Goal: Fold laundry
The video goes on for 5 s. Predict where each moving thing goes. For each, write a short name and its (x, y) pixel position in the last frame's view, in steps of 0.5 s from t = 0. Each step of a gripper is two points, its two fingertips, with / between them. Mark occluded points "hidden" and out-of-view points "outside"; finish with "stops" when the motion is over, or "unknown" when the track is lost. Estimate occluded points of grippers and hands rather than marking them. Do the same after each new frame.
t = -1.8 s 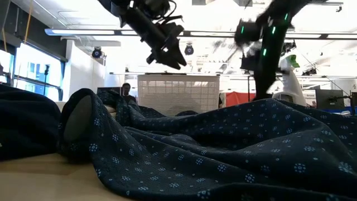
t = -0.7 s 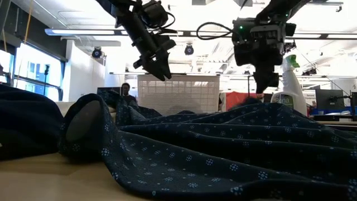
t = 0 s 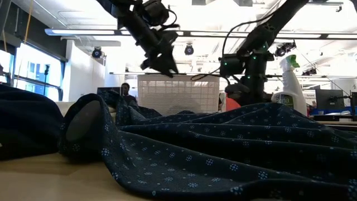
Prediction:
robot's left gripper: (173, 77)/(177, 74) (183, 85)/(185, 83) (184, 85)/(186, 83) (187, 83)/(189, 80) (187, 83)/(189, 81) (187, 83)/(189, 81) (182, 89)/(183, 87) (172, 101)/(173, 100) (146, 102)/(147, 101) (130, 94)/(131, 94) (179, 77)/(181, 76)
robot's right gripper: (247, 125)/(250, 126) (251, 93)/(252, 94) (243, 122)/(249, 126) (242, 93)/(242, 93) (255, 107)/(261, 110) (257, 131)/(258, 132) (250, 81)/(250, 81) (252, 56)/(252, 56) (196, 89)/(196, 89) (193, 74)/(197, 82) (277, 85)/(283, 95)

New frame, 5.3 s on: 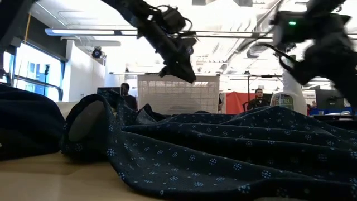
dark blue patterned shirt: (224, 150) (224, 150) (224, 150) (224, 148) (226, 144) (228, 142) (233, 137) (244, 126) (248, 117) (262, 99) (248, 124)
robot's left gripper: (193, 82)/(195, 80) (202, 108)/(208, 106) (186, 119)/(191, 119) (189, 107)/(189, 107) (197, 51)/(197, 51) (195, 54)/(195, 54) (197, 51)/(197, 51) (207, 42)/(207, 42) (200, 42)/(200, 42) (196, 48)/(196, 48) (220, 53)/(220, 53)
robot's right gripper: (352, 104)/outside outside outside outside outside outside outside outside outside outside outside

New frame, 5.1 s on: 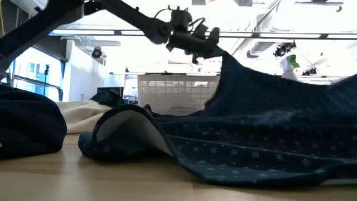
dark blue patterned shirt: (245, 130) (257, 127) (254, 132) (246, 139) (237, 144) stops
robot's left gripper: (224, 52)/(224, 52) (191, 83)/(191, 83) (167, 99)/(167, 99) (153, 105)/(154, 105) (162, 92)/(166, 90) (190, 98)/(195, 98) (191, 97)/(196, 97) (191, 97)/(197, 96) (189, 92)/(196, 90) (185, 100)/(192, 97) (188, 114)/(195, 112)
robot's right gripper: outside outside outside outside outside (348, 36)/outside outside outside outside (336, 38)/(344, 58) (332, 35)/(340, 56)

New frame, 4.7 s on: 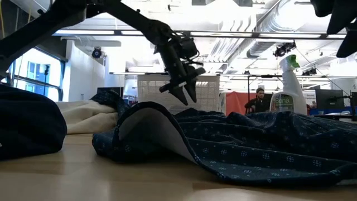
dark blue patterned shirt: (237, 144) (237, 144) (235, 141) (234, 136) (236, 134) (243, 136) (249, 139) (256, 143) (262, 147) (262, 147) (259, 136)
robot's left gripper: (187, 104)/(194, 102) (189, 117)/(192, 116) (210, 64)/(210, 64) (205, 57)/(205, 57) (199, 71)/(199, 71) (200, 73)/(200, 73) (199, 87)/(199, 87) (190, 88)/(195, 85) (204, 108)/(212, 106) (206, 111)/(206, 111) (211, 44)/(211, 44)
robot's right gripper: (332, 36)/(340, 57) (332, 34)/(340, 55) (318, 37)/(330, 57) (309, 40)/(321, 58) (329, 106)/(340, 116) (336, 145)/(336, 146) outside outside outside outside outside

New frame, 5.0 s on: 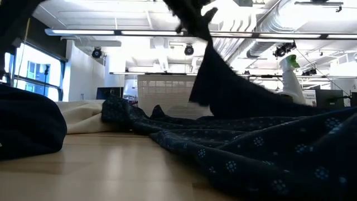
dark blue patterned shirt: (259, 136) (264, 132) (261, 143) (259, 143) (259, 142) (262, 139) (267, 129) (273, 114) (276, 113) (273, 129) (265, 141)
robot's left gripper: (211, 44)/(211, 44) (215, 53)/(215, 53) (199, 81)/(199, 81) (202, 68)/(202, 68) (204, 68)/(204, 68) (205, 68)/(205, 68) (211, 32)/(211, 32) (217, 30)/(217, 30) (199, 67)/(199, 67) (194, 85)/(194, 85) (176, 101)/(177, 101)

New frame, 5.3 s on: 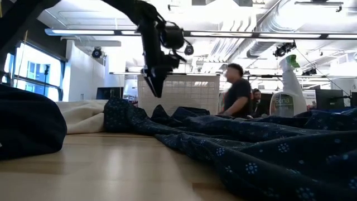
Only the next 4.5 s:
robot's left gripper: (157, 96)/(159, 97) (143, 60)/(146, 59) (137, 54)/(140, 52) (126, 54)/(132, 52) (93, 80)/(107, 80) (111, 99)/(123, 98) (117, 103)/(123, 102) (97, 92)/(104, 91) (97, 101)/(105, 101) (112, 81)/(112, 81)
robot's right gripper: outside/(356, 14) (215, 89)/(215, 90) (204, 125)/(204, 125) (221, 101)/(221, 101) (223, 83)/(223, 83) (229, 61)/(229, 61) (225, 56)/(225, 56) stops

